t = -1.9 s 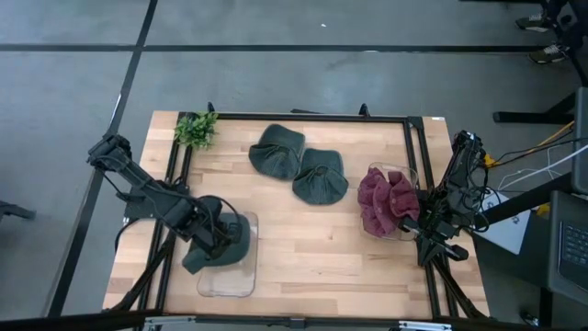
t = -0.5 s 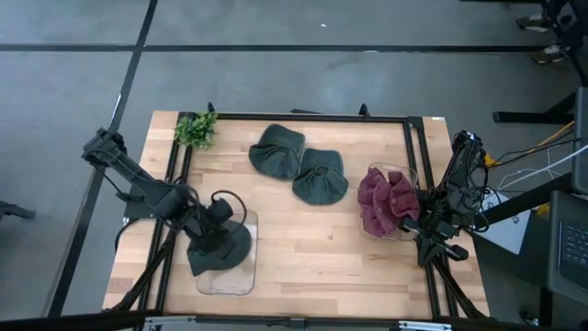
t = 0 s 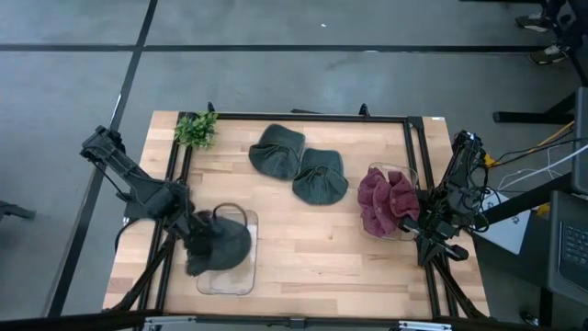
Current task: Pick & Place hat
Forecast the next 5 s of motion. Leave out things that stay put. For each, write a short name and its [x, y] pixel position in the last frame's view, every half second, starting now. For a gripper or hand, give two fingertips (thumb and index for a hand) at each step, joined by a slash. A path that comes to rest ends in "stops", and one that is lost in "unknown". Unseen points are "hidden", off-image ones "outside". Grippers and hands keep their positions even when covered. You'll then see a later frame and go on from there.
dark green hat: [220, 241] [220, 241] [220, 240] [238, 212] [243, 207] [243, 207] [243, 207] [243, 207] [243, 207] [241, 209] [240, 213]
clear plastic container: [227, 252] [227, 252] [229, 250] [244, 222] [248, 218] [248, 218] [248, 218] [248, 218] [248, 218] [247, 220] [245, 223]
robot's left gripper: [211, 253]/[211, 261] [199, 294]/[197, 301] [205, 297]/[201, 304] [217, 258]/[215, 264] [221, 247]/[219, 254] [266, 191]/[269, 197] [282, 167]/[283, 173] [279, 148]/[280, 154] [273, 158]/[273, 164] [272, 164]/[271, 175] [273, 164]/[272, 175]

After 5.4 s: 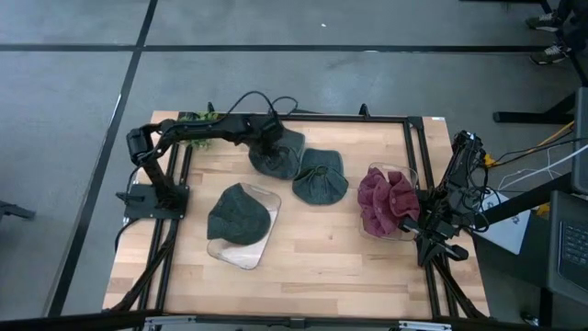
dark green hat: [277, 153] [277, 153] [277, 153] [281, 154] [284, 155] [288, 147] [288, 143] [281, 147] [259, 185] [239, 221] [246, 222]
hand on the left: outside outside outside outside outside [232, 322]/[252, 315] [219, 324]/[239, 314] outside outside outside outside
robot's left gripper: [270, 150]/[277, 158] [268, 163]/[272, 173] [267, 166]/[272, 175] [270, 168]/[273, 173] [281, 170]/[281, 171] [290, 151]/[290, 151] [287, 144]/[288, 144] [279, 147]/[278, 147] [263, 186]/[262, 187] [239, 223]/[239, 223] [248, 224]/[247, 224]

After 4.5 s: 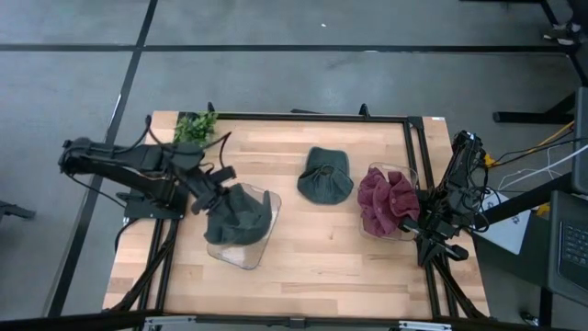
dark green hat: [239, 221] [246, 222] [252, 224] [251, 221] [255, 225] [254, 232] [253, 231] [251, 227] [245, 221] stops
robot's left gripper: [239, 223]/[239, 223] [248, 224]/[247, 224] [253, 228]/[253, 228] [253, 225]/[253, 225] [257, 226]/[257, 226] [256, 236]/[256, 236] [255, 236]/[255, 236] [254, 234]/[254, 235] [248, 224]/[249, 226] [239, 221]/[241, 225] [230, 217]/[233, 223]

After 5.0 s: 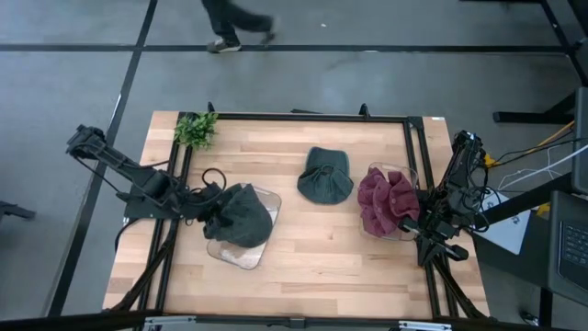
dark green hat: [325, 177] [325, 177] [325, 177] [325, 177] [325, 177] [325, 177] [325, 177] [325, 177] [320, 175] [313, 173] [300, 165]
hand on the right: outside outside outside outside outside outside outside outside outside [505, 313]/[502, 301] [479, 310]/[474, 296]
robot's left gripper: [230, 217]/[233, 223] [225, 203]/[226, 211] [227, 189]/[229, 197] [259, 186]/[260, 195] [290, 156]/[291, 167] [305, 152]/[305, 162] [313, 171]/[312, 180] [311, 174]/[309, 182] [306, 171]/[305, 179] [297, 171]/[297, 172] [286, 166]/[286, 167]

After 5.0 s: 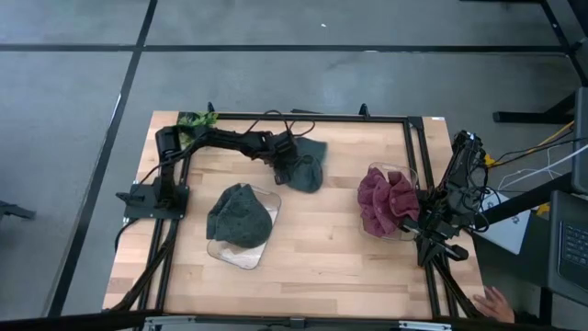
dark green hat: [239, 216] [239, 216] [239, 216] [237, 220] [235, 224] stops
dark green hat: [242, 220] [242, 220] [242, 220] [240, 224] [238, 228] stops
dark green hat: [300, 165] [299, 164] [299, 164] [299, 164] [299, 164] [299, 164] [299, 164] [299, 164] [299, 164] [303, 157] [313, 161]
hand on the right: [479, 310]/[474, 296] [483, 313]/[477, 300] [498, 321]/[500, 316] outside outside outside outside outside outside outside outside
robot's left gripper: [286, 166]/[286, 167] [288, 158]/[290, 166] [300, 164]/[299, 173] [303, 182]/[301, 191] [281, 184]/[281, 193] [295, 157]/[296, 166] [303, 173]/[300, 181] [303, 184]/[298, 191] [300, 184]/[296, 191] [304, 178]/[304, 179] [323, 173]/[323, 173]

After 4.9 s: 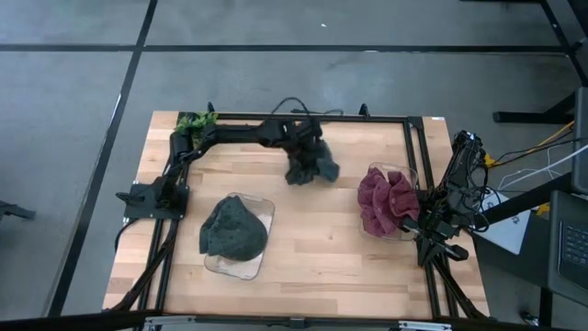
dark green hat: [311, 160] [319, 167] [316, 167] [289, 167] [257, 181] [239, 201] [236, 213] [237, 222] [240, 230] [238, 227] [237, 226]
robot's left gripper: [319, 175]/[319, 175] [331, 168]/[331, 168] [326, 150]/[326, 150] [297, 148]/[297, 148] [259, 164]/[259, 164] [246, 186]/[246, 186] [253, 205]/[253, 205] [255, 209]/[255, 209] [252, 215]/[252, 215] [250, 207]/[250, 207] [255, 223]/[255, 223]

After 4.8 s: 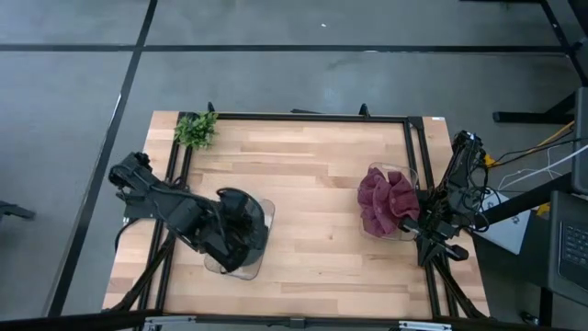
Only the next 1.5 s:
robot's left gripper: [254, 219]/[254, 219] [254, 224]/[255, 224] [246, 225]/[247, 226] [241, 222]/[242, 223]

